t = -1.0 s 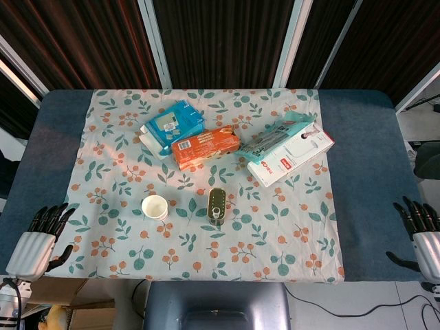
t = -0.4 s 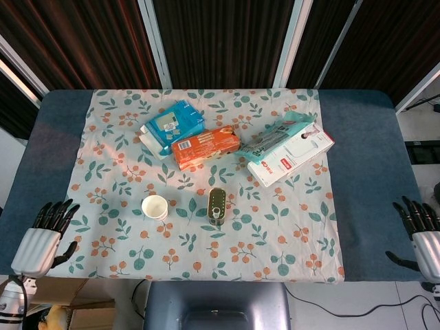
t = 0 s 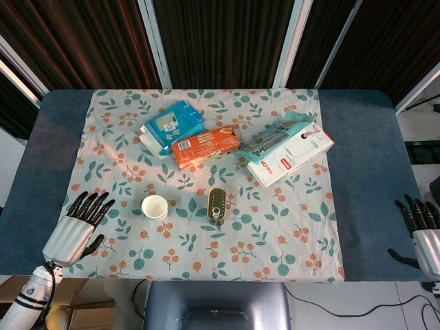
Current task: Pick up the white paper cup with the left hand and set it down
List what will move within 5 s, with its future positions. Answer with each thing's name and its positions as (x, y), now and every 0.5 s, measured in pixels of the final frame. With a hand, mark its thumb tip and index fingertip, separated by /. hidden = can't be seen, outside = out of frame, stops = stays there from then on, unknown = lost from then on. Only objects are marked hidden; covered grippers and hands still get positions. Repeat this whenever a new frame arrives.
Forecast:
white paper cup: (155, 208) (155, 208) (155, 208) (155, 208) (156, 208) (166, 202) (164, 195) (160, 195) (163, 190) (165, 183) (164, 183)
left robot hand: (102, 235)/(114, 200) (142, 225)/(164, 201) (159, 217)/(177, 196) (158, 217)/(175, 196) (156, 217)/(170, 198) (162, 208)/(173, 191) (157, 199)/(164, 183) (155, 204)/(161, 177) (155, 203)/(166, 175) (161, 200)/(181, 175) (169, 196)/(188, 174)

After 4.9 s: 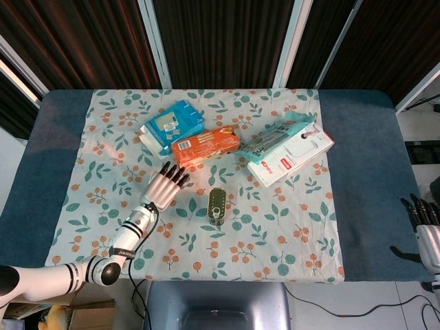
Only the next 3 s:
white paper cup: (164, 183) (164, 184) (163, 184) (165, 183) (156, 190) (148, 197) (146, 199)
left robot hand: (169, 197)/(189, 175) (166, 196)/(183, 174) (165, 196)/(178, 176) (167, 192)/(175, 172) (158, 197)/(163, 176) (152, 199)/(154, 174) (140, 199)/(140, 167)

